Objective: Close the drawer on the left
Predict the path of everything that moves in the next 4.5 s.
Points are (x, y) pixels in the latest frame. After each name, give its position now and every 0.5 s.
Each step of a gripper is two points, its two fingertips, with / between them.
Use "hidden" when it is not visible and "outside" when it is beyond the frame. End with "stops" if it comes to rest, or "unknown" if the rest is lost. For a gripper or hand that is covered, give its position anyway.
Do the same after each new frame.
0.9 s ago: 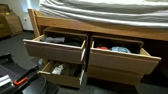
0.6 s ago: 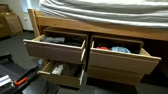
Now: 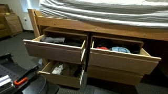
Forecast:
black robot gripper: outside outside outside outside (0, 25)/(4, 28) (11, 25)/(20, 29) (15, 26)/(25, 30) (10, 28)/(20, 32) (6, 30)/(16, 33) (7, 32)/(17, 34)

